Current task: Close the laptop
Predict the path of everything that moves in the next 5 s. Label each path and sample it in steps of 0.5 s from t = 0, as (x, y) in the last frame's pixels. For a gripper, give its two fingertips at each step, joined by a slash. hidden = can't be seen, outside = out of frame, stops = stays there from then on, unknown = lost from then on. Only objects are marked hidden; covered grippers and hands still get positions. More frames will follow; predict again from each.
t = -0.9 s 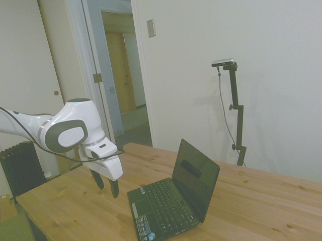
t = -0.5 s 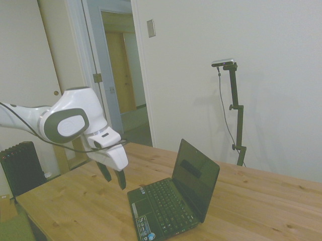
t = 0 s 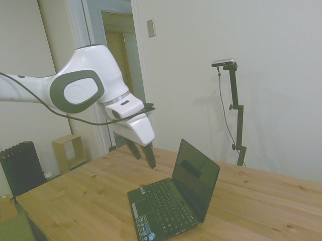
black laptop: (175, 194) (175, 194) (175, 194) (175, 194) (175, 194) (175, 194) (175, 194) (175, 194) (175, 194) (172, 194) (167, 199)
gripper: (152, 165)/(139, 157) (208, 156)/(191, 148) (240, 151)/(222, 141) (242, 160)/(226, 149) (226, 157)/(213, 147) (215, 158)/(203, 148) (213, 164)/(205, 157) (217, 166)/(214, 163) (208, 158)/(208, 158) (194, 151)/(194, 151) (177, 157)/(177, 157)

